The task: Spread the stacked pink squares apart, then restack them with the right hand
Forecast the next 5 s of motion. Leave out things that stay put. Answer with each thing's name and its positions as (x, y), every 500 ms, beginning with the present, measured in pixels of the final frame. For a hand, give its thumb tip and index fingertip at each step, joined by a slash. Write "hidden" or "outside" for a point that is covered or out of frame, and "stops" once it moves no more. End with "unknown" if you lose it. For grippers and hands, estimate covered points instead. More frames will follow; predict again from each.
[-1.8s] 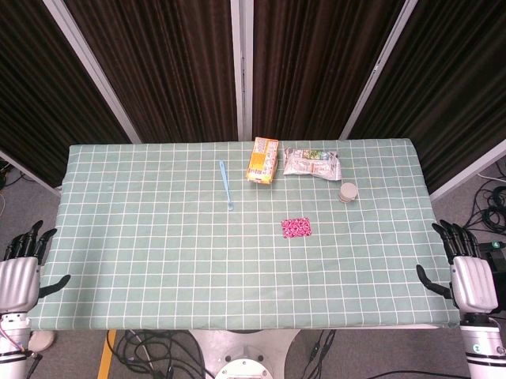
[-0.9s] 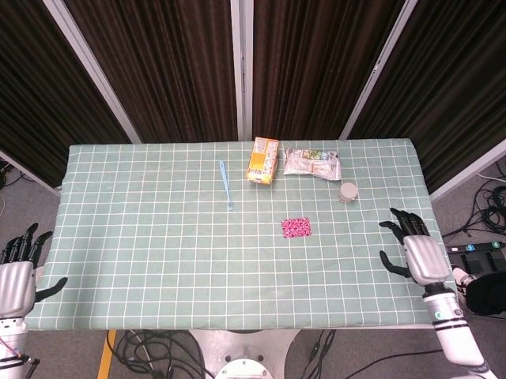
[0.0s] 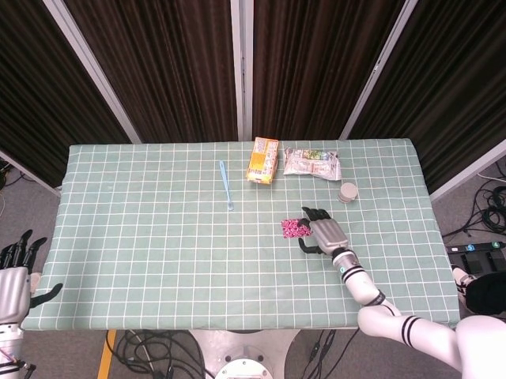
pink patterned square: (296, 228) (296, 229) (296, 241) (297, 243) (296, 252) (296, 261) stops
pink patterned square: hidden hidden (296, 232) (296, 232) (296, 232) (296, 232) (296, 232) (298, 234) (310, 243) (315, 247) (315, 247)
right hand: (300, 238)/(299, 226) (297, 238)/(296, 225) (298, 253)/(295, 241) (301, 251)/(299, 239) (300, 257)/(298, 245) (299, 261)/(297, 248) (296, 242)/(295, 230) (293, 242)/(292, 231) (306, 251)/(304, 239) (306, 257)/(303, 246) (311, 266)/(308, 254)

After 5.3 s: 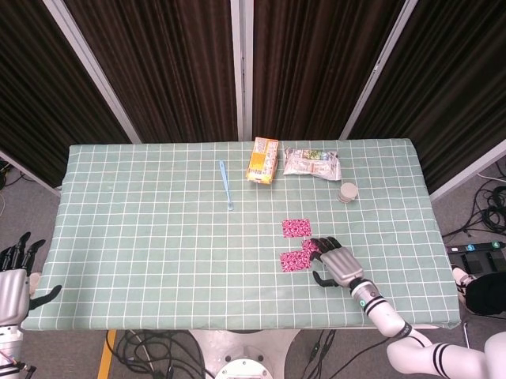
pink patterned square: (296, 228) (296, 228) (296, 228) (296, 228) (296, 228) (296, 229) (293, 241) (289, 259) stops
right hand: (314, 272)/(311, 260) (303, 268)/(301, 254) (304, 249)/(304, 229) (296, 239)/(293, 218) (296, 238)/(294, 219) (295, 238)/(293, 219) (294, 249)/(290, 231) (291, 267)/(288, 249) (290, 270)/(287, 252) stops

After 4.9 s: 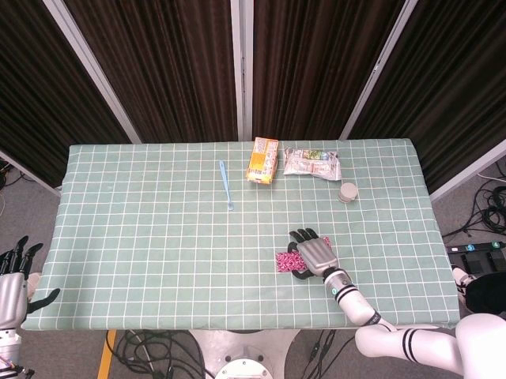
pink patterned square: (315, 247) (315, 247) (315, 247) (315, 247) (315, 247) (315, 247) (318, 246) (312, 247) (293, 256) (290, 261) (290, 261)
right hand: (293, 271)/(289, 252) (291, 272)/(288, 252) (295, 270)/(290, 247) (311, 261)/(308, 235) (315, 259)/(313, 238) (313, 259)/(311, 238) (318, 256)/(312, 238) (313, 257)/(307, 238) (294, 267)/(290, 247) (288, 271)/(287, 250) (291, 268)/(288, 247)

